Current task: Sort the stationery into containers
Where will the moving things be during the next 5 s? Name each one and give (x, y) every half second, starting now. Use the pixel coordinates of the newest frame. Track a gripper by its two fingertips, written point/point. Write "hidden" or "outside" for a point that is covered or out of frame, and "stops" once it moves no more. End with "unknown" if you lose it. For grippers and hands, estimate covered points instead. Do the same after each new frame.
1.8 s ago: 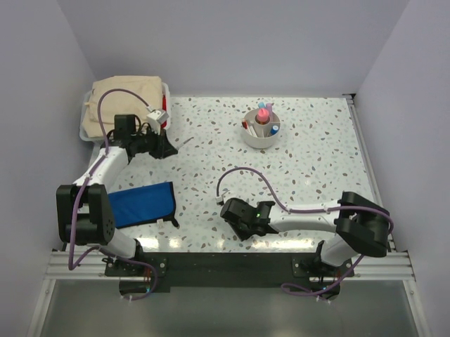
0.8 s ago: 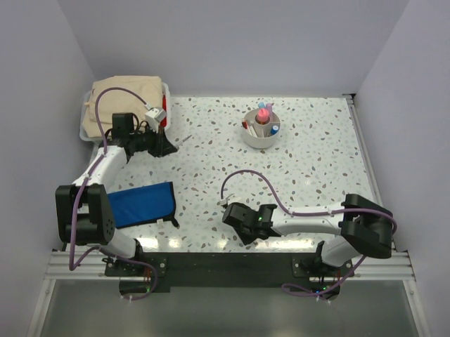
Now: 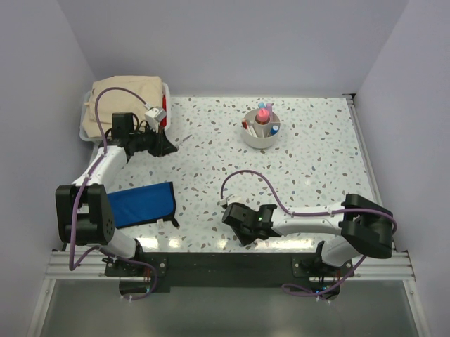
thin grey pen: (178, 145) (179, 145) (180, 145) (180, 146) (181, 147) (186, 151) (192, 158) (199, 165) (207, 171) (212, 165) (216, 164)
robot's left gripper: (175, 148)/(176, 149) (176, 147)/(177, 148) (177, 148)/(178, 149) (178, 149)/(179, 150) (179, 150)/(180, 151) (179, 150)/(180, 151) (179, 150)/(180, 151) (195, 162)/(196, 163) (206, 175)/(206, 176) (209, 168)/(209, 168) (214, 166)/(214, 166)
robot's right gripper: (243, 242)/(248, 238) (243, 241)/(248, 237) (242, 241)/(248, 237) (243, 240)/(249, 236) (245, 238)/(249, 236) (245, 237)/(250, 234) (248, 236)/(249, 235) (244, 221)/(244, 221) (258, 185)/(258, 184) (248, 168)/(248, 168) (245, 163)/(245, 162)

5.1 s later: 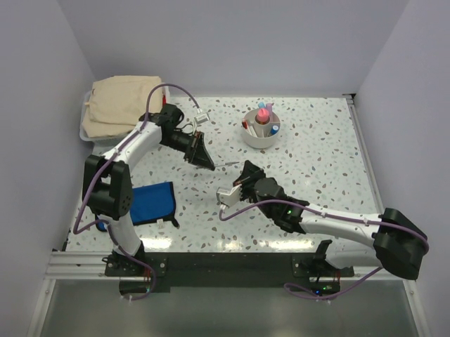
thin grey pen: (218, 166) (218, 166) (218, 166) (218, 166) (218, 166) (219, 166) (219, 166) (221, 167) (222, 166) (225, 163) (229, 158)
robot's left gripper: (215, 167)/(215, 167) (215, 168)/(215, 168) (216, 168)/(216, 168) (216, 168)/(216, 168) (217, 168)/(217, 168) (217, 168)/(217, 169) (217, 168)/(217, 169) (218, 169)/(218, 169) (219, 168)/(219, 169) (225, 164)/(225, 165) (229, 160)/(229, 160)

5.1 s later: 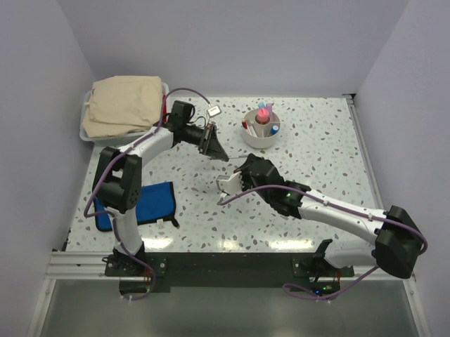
thin grey pen: (230, 157) (224, 154) (219, 151) (220, 125) (222, 96) (223, 84) stops
robot's left gripper: (230, 158)/(230, 158) (226, 161)/(226, 162) (216, 152)/(216, 153) (224, 116)/(224, 117) (221, 93)/(222, 94) (221, 88)/(222, 88) stops
robot's right gripper: (246, 158)/(246, 157) (246, 161)/(245, 157) (277, 141)/(289, 121) (271, 98)/(287, 101) (250, 87)/(257, 91) (232, 92)/(240, 95) (224, 82)/(228, 83) (223, 79)/(227, 80) (222, 82)/(227, 83) (225, 85)/(231, 86) (225, 81)/(227, 82)

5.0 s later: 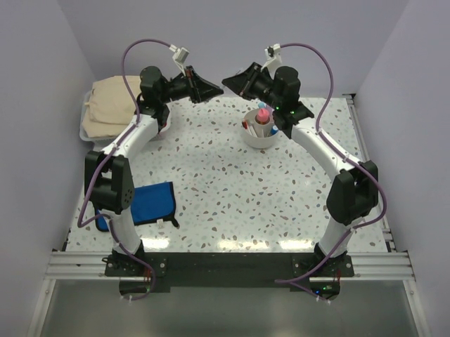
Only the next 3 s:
thin grey pen: (225, 86) (230, 87) (247, 95) (248, 112) (247, 114) hidden (246, 117)
robot's left gripper: (223, 90)/(223, 90) (214, 93)/(220, 97) (186, 111)/(201, 117) (184, 115)/(200, 120) (181, 116)/(197, 121) (177, 113)/(194, 118) (167, 111)/(186, 119)
robot's right gripper: (225, 81)/(227, 82) (232, 83)/(232, 83) (247, 85)/(248, 85) (245, 103)/(246, 102) (242, 113)/(248, 108) (243, 101)/(258, 92) (272, 104)/(298, 95)

